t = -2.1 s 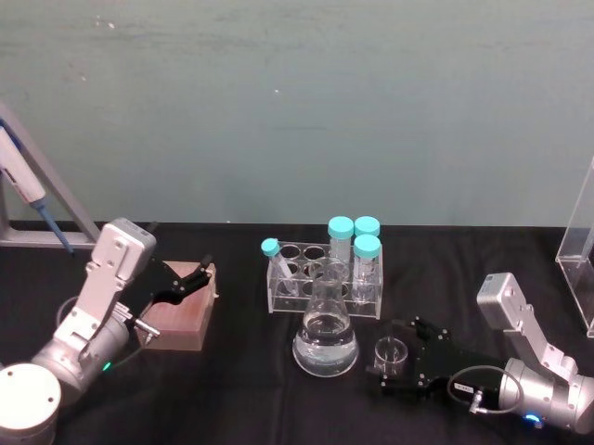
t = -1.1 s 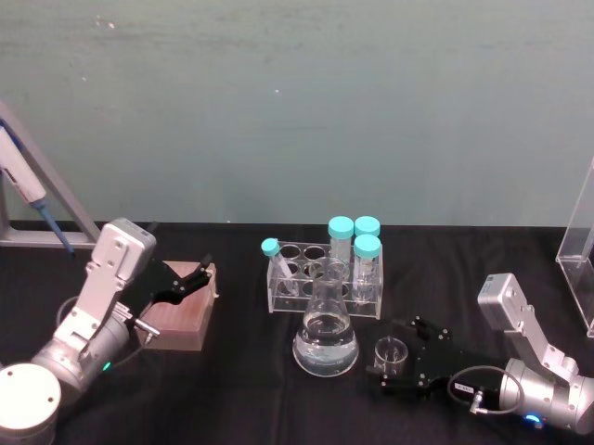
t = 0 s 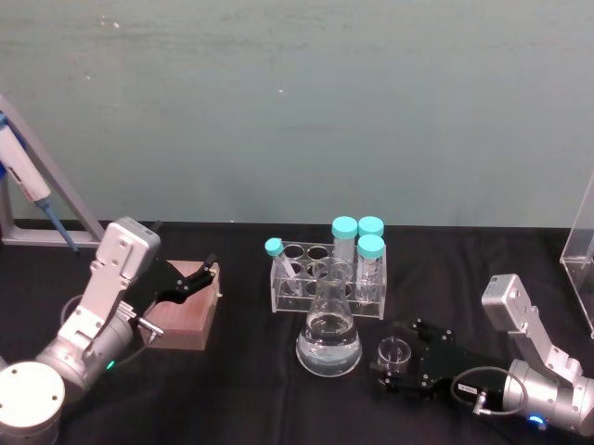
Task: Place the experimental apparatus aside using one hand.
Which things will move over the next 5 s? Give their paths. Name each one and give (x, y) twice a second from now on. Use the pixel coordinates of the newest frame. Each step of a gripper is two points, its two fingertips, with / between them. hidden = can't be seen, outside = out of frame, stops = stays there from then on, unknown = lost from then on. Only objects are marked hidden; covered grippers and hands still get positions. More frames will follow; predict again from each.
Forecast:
small glass beaker: (393, 360) (394, 360) (394, 360) (396, 355) (406, 342) (432, 316) (464, 292) (485, 280) (500, 270) (512, 262) (520, 259)
robot's right gripper: (375, 370)/(397, 330) (379, 361)/(392, 338) (379, 361)/(392, 338) (381, 357)/(395, 335) (390, 342)/(405, 321) (417, 314)/(434, 295) (452, 286)/(472, 270) (471, 277)/(494, 265) (487, 263)/(511, 253) (502, 254)/(527, 245) (507, 250)/(533, 242)

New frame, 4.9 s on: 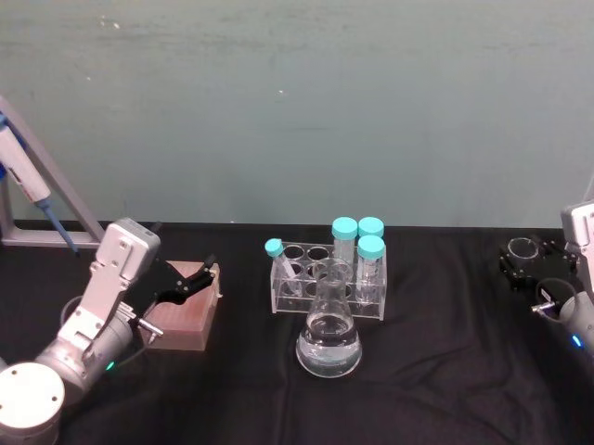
small glass beaker: (519, 259) (526, 262) (532, 266) (536, 267) (536, 269) (536, 268) (536, 269) (535, 270) (531, 270) stops
robot's right gripper: (506, 251)/(532, 242) (511, 253)/(537, 246) (521, 257)/(547, 251) (525, 259)/(552, 254) (525, 260)/(552, 255) (524, 259)/(550, 253) (524, 259)/(551, 254) (518, 261)/(557, 253) (512, 263)/(564, 252) (511, 257)/(564, 244) (498, 242)/(551, 222)

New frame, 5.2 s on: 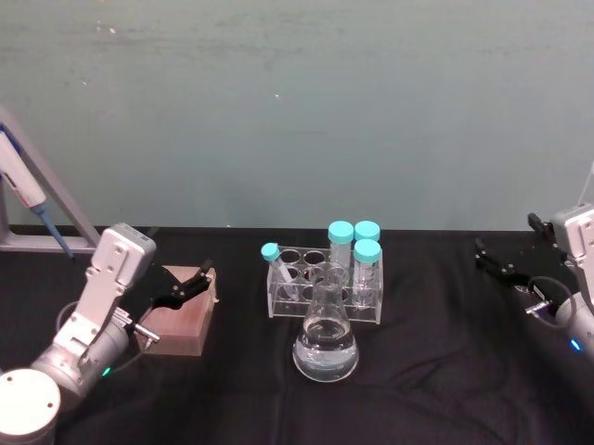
robot's right gripper: (482, 242)/(534, 218) (454, 255)/(501, 224) (423, 287)/(462, 248) (398, 318)/(429, 275) (378, 336)/(404, 289) (363, 338)/(385, 290) (354, 333)/(376, 285) (343, 322)/(364, 274) (328, 315)/(348, 268) (315, 312)/(336, 265) (308, 309)/(328, 262)

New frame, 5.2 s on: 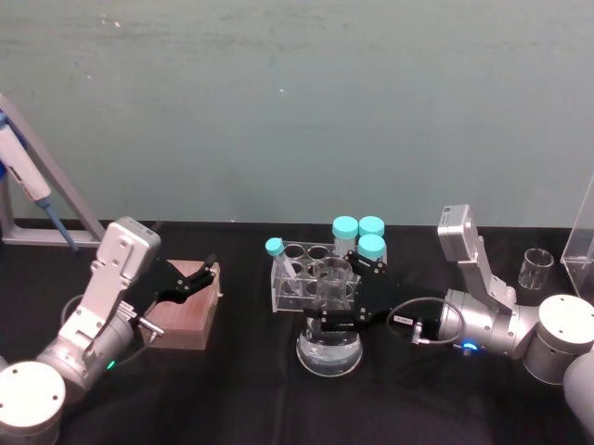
conical glass flask with liquid: (329, 327) (329, 327) (329, 327) (329, 327) (329, 326) (346, 323) (362, 321) (390, 315) (438, 304) (486, 294) (514, 292)
robot's right gripper: (306, 309)/(327, 262) (308, 309)/(328, 262) (308, 307)/(327, 264) (311, 296)/(322, 273) (312, 295)/(322, 274) (316, 296)/(325, 274) (335, 290)/(345, 268) (375, 281)/(388, 260) (430, 267)/(446, 250) (480, 255)/(500, 241) (507, 255)/(529, 242)

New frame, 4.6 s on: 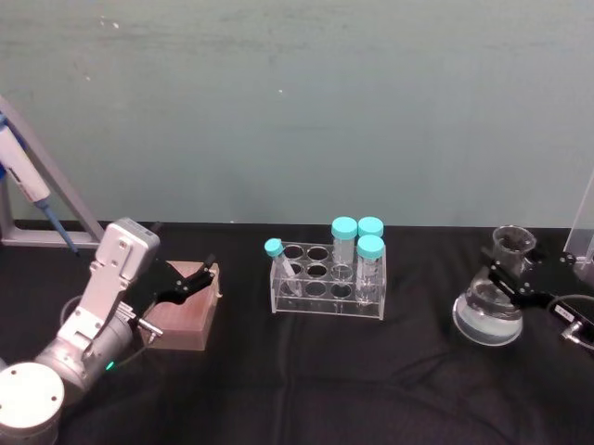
conical glass flask with liquid: (495, 294) (519, 292) (532, 287) (542, 287) (543, 286) (539, 287) (540, 290) stops
robot's right gripper: (488, 254)/(508, 241) (514, 254)/(536, 242) (527, 249)/(550, 238) (540, 249)/(563, 239) (540, 248)/(563, 238) (534, 248)/(557, 238) (532, 250)/(554, 240) (531, 251)/(553, 241) (531, 252)/(553, 241) (520, 258)/(564, 238) (519, 257)/(567, 235)

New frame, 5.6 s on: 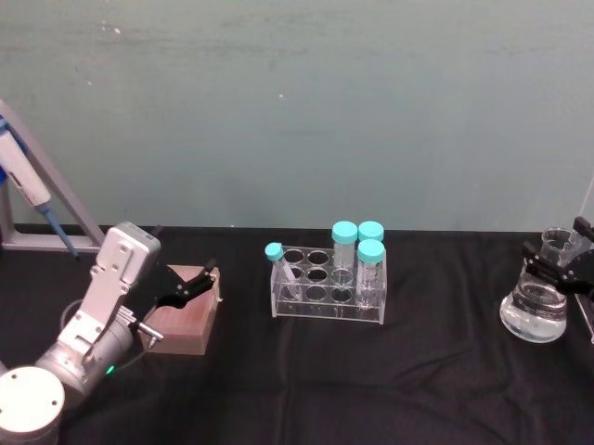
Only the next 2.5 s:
robot's right gripper: (527, 245)/(577, 221) (529, 230)/(581, 203) (509, 234)/(559, 199) (494, 291)/(540, 250) (527, 342)/(575, 306) (535, 355)/(584, 321)

